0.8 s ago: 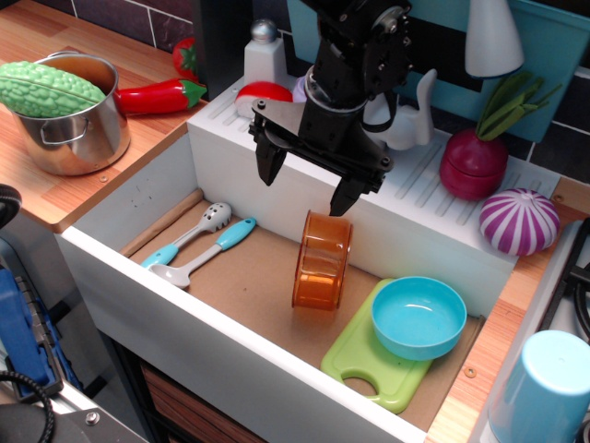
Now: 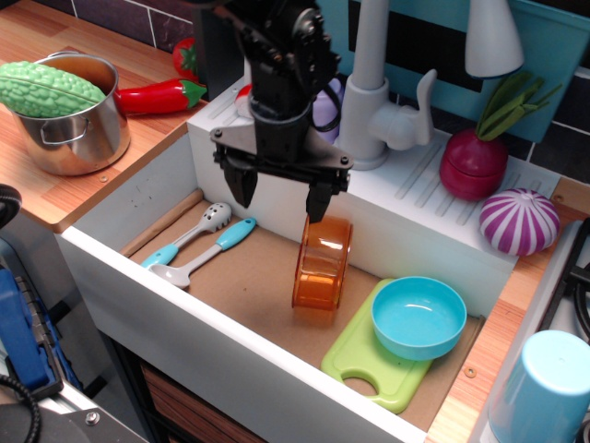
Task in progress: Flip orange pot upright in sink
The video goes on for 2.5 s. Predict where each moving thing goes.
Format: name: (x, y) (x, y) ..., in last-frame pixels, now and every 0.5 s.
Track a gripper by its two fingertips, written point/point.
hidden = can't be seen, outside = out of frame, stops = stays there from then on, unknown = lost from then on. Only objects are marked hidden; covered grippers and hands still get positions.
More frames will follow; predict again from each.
translucent orange pot: (323, 261) (323, 261) (323, 261) (312, 261) (294, 260) (279, 259)
black robot gripper: (245, 206)/(314, 221) (251, 220)/(318, 228) (257, 234)/(321, 235) (269, 241)/(321, 240) (287, 244)/(318, 243) (301, 246)/(315, 246)

